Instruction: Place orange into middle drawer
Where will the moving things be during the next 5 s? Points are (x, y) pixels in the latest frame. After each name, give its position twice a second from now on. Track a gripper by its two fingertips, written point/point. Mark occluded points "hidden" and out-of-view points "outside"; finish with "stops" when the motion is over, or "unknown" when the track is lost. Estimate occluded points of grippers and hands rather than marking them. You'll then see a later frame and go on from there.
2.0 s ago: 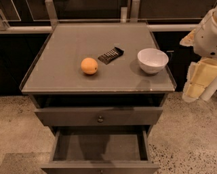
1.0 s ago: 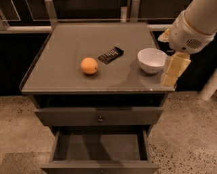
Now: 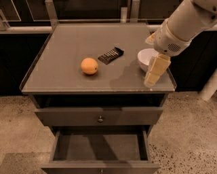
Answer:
robot gripper with yellow fingers: (148, 85)/(146, 41) (134, 83)/(131, 44) (120, 81)/(116, 46) (114, 81)/(111, 49) (115, 81)/(113, 49) (108, 81)/(106, 49) (100, 79)/(99, 47) (96, 78)/(94, 47) (92, 77)/(90, 50) (89, 76)/(88, 54) (86, 74)/(86, 57)

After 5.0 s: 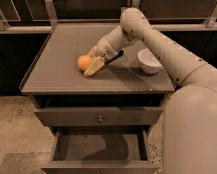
orange: (86, 63) (86, 63) (86, 63) (87, 63) (90, 63) (94, 65) (101, 71) (115, 84) (121, 88) (123, 89) (126, 89)
robot gripper with yellow fingers: (86, 74)/(86, 57) (86, 74)/(86, 58) (86, 74)/(86, 58) (87, 74)/(88, 59) (89, 74)/(91, 58) (93, 77)/(96, 60) (98, 84)/(102, 65) (110, 96)/(116, 77) (115, 101)/(123, 81) (118, 101)/(126, 82) (120, 102)/(129, 82)

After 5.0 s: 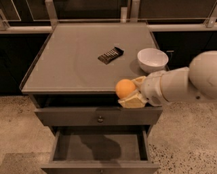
orange: (126, 89) (137, 99) (142, 110) (146, 119) (147, 122) (146, 126) (150, 135) (149, 139) (147, 142) (141, 146) (135, 149)
robot gripper with yellow fingers: (120, 102)/(129, 82) (130, 112)/(141, 92) (135, 122)/(146, 104) (138, 130)/(149, 113) (140, 132)/(151, 116) (139, 136)/(150, 120) (142, 144)/(154, 130) (141, 147)/(153, 135) (140, 151)/(151, 139) (134, 153)/(144, 143) (129, 157)/(139, 146)

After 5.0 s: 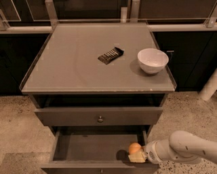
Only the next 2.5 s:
orange: (135, 149) (131, 149) (127, 149) stops
robot gripper with yellow fingers: (129, 157)/(139, 146) (125, 157)/(134, 146) (122, 157)/(131, 146) stops

